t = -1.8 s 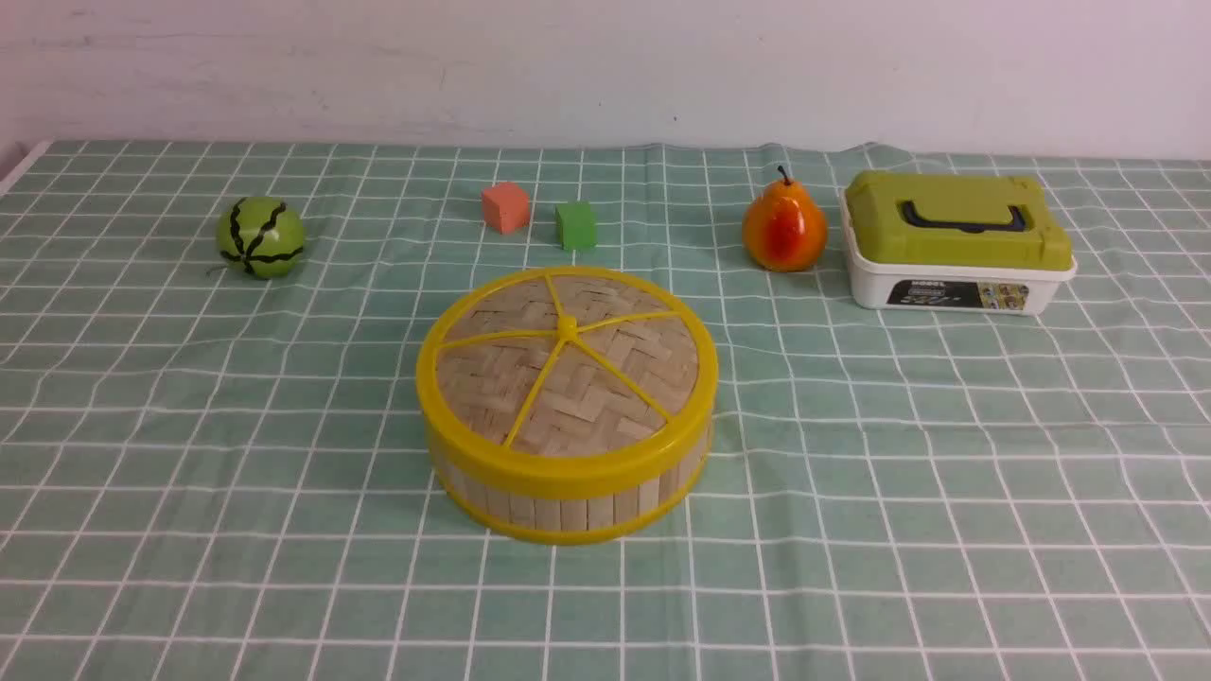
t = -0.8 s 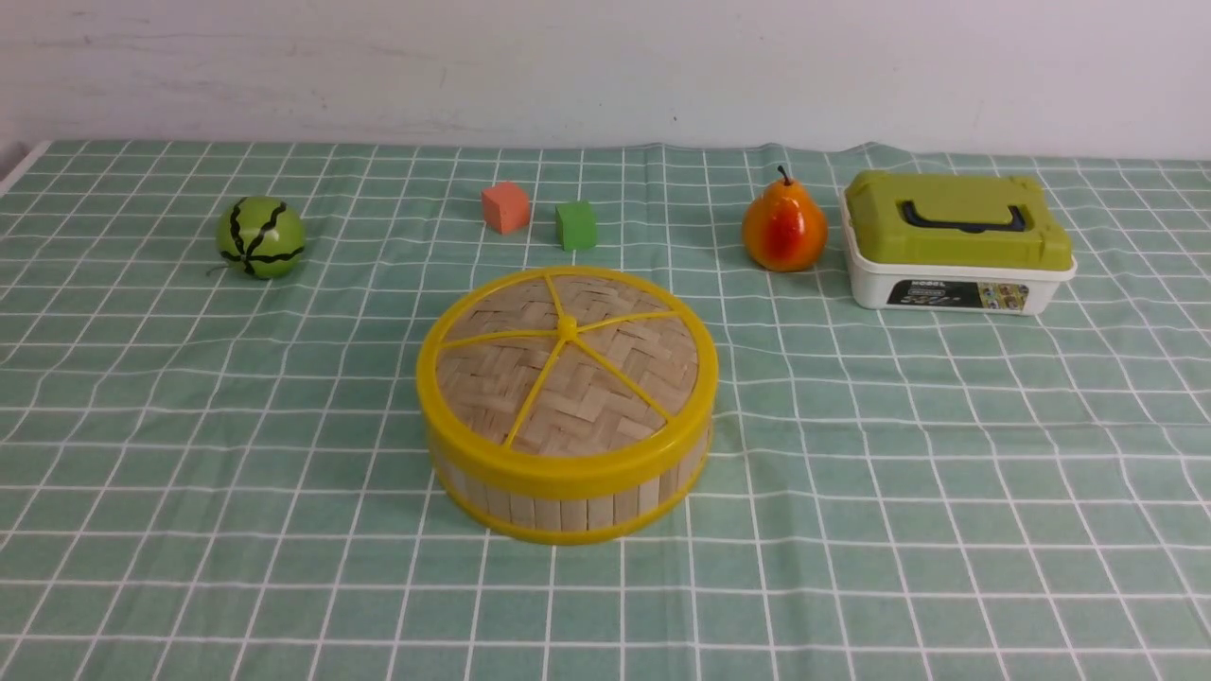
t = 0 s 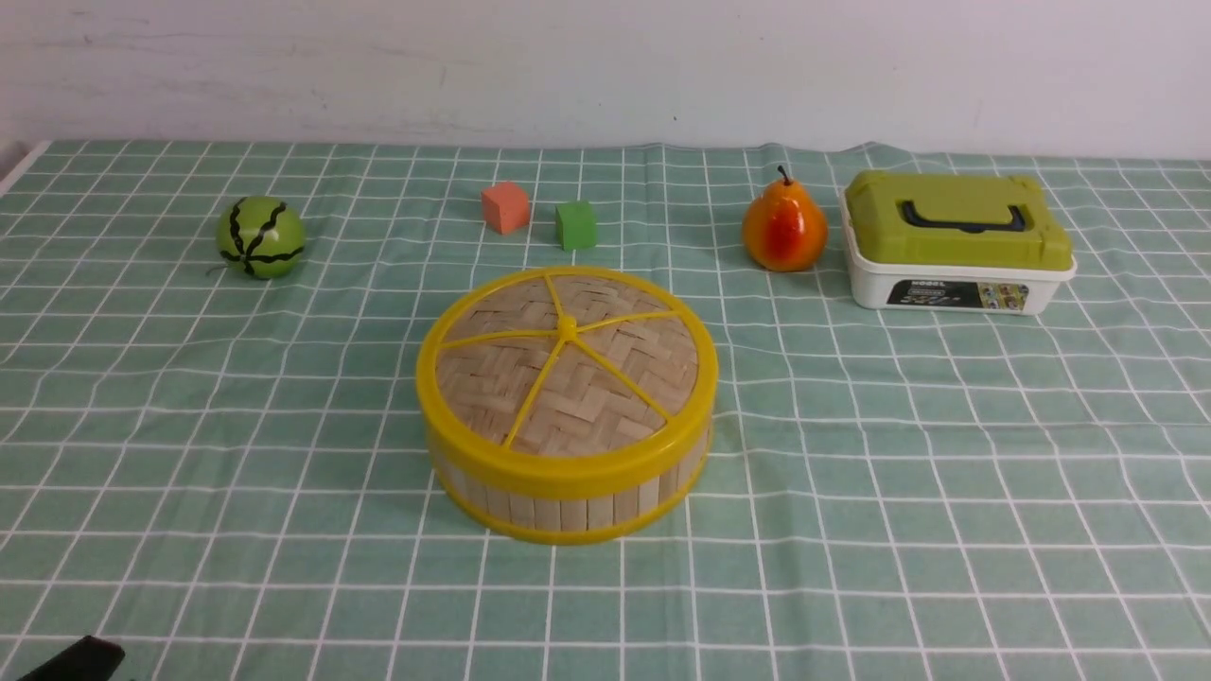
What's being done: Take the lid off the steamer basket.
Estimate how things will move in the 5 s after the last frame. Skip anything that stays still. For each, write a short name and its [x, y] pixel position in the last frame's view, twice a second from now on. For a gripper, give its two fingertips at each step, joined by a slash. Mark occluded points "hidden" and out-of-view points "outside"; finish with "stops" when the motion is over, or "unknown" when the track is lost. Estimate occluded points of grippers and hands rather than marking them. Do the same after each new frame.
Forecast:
yellow-rimmed woven steamer lid: [568, 375] [568, 375] [568, 375] [568, 375] [568, 375] [568, 375] [568, 375] [568, 375] [568, 375] [568, 375] [507, 214]
robot's left gripper: outside/[113, 664] outside outside [193, 427]/[221, 414] [457, 304]/[457, 304] [557, 288]/[586, 288] [539, 321]/[589, 324] [533, 337]/[575, 341] [541, 336]/[575, 339] [552, 338]/[569, 341] [520, 195]/[539, 199]

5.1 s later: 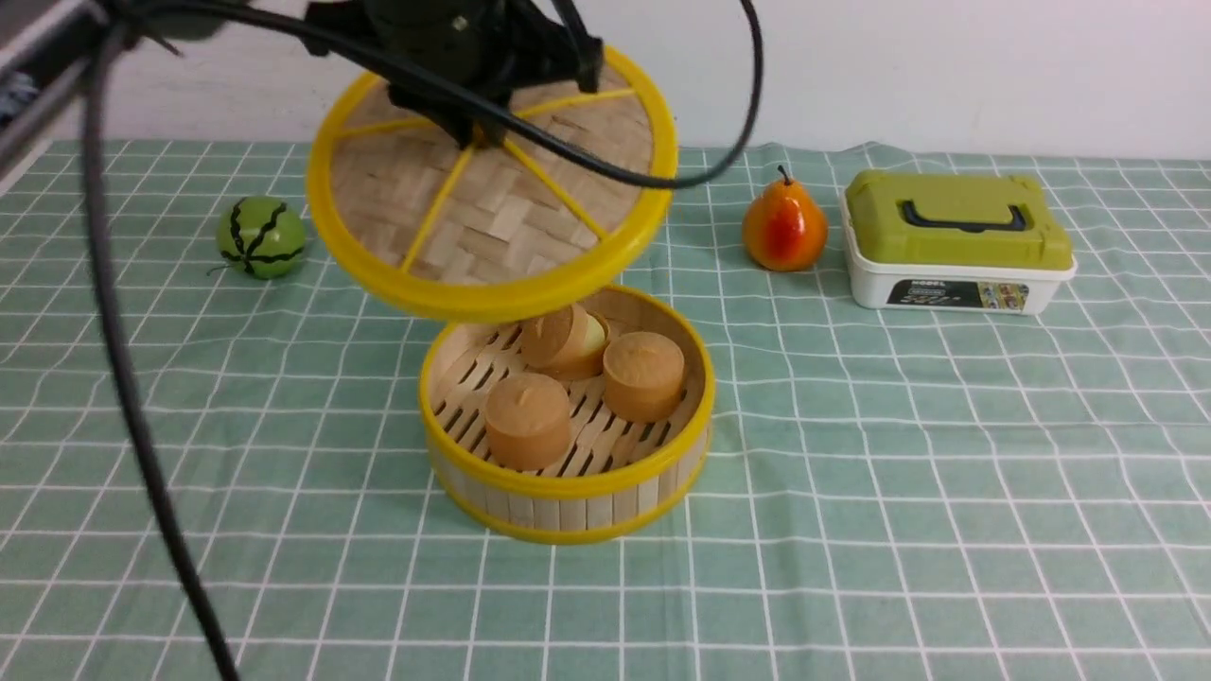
yellow-rimmed woven steamer lid: [492, 174] [390, 313] [289, 451] [254, 504] stops
robot's left gripper: [472, 130]/[493, 133] [117, 375]/[141, 372] [224, 478]/[243, 474] [237, 473]/[279, 458] [62, 262]/[67, 262] outside outside outside outside stops

